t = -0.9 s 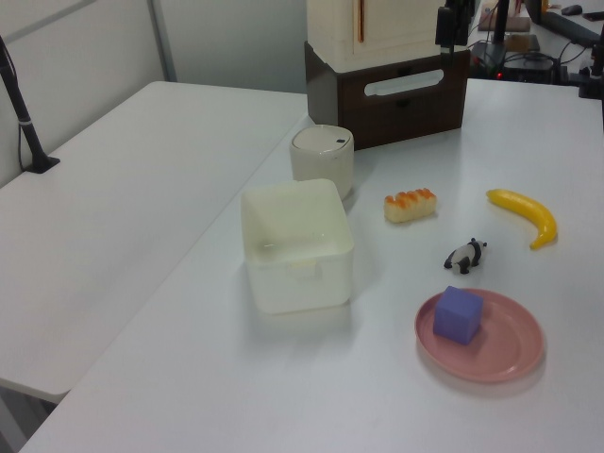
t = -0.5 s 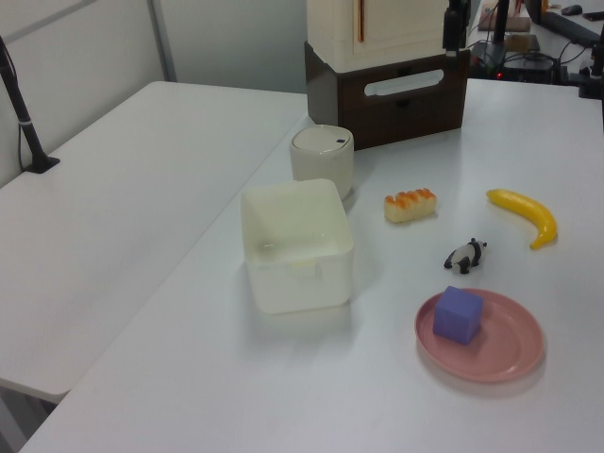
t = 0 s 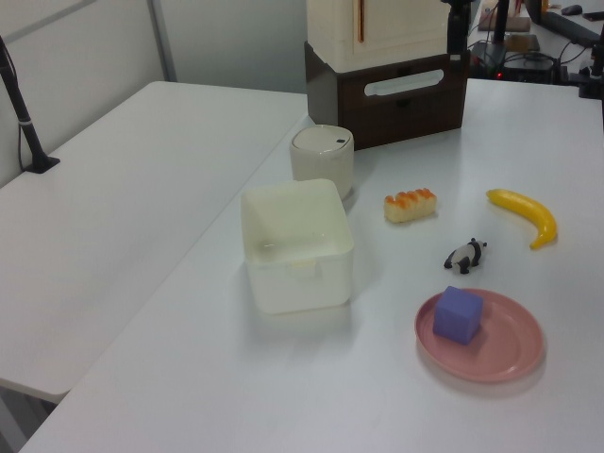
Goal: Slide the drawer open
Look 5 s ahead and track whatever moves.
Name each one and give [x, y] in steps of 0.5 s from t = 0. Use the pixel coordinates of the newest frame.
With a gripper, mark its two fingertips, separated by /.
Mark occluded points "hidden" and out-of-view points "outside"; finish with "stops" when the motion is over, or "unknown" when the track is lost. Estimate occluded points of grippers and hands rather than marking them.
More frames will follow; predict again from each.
gripper: [460, 49]/[455, 68] [447, 51]/[450, 69] [427, 62]/[432, 82] [416, 78]/[422, 98] [414, 81]/[422, 104] [406, 76]/[418, 100] [402, 78]/[414, 102] [404, 86]/[412, 101] [406, 87]/[410, 94] stops

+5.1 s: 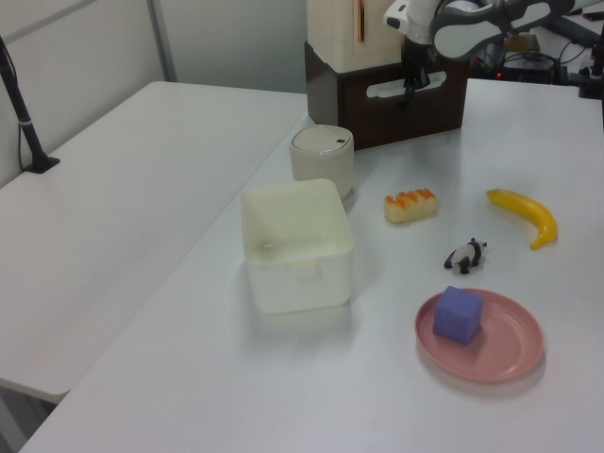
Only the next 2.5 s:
dark brown drawer with white handle: [404, 83] [409, 88] [411, 91] stops
gripper: [408, 89]/[410, 93] [415, 97]/[416, 100] [420, 103]/[422, 106] [415, 100]/[419, 118] [417, 103]/[416, 127] [419, 91]/[407, 114]

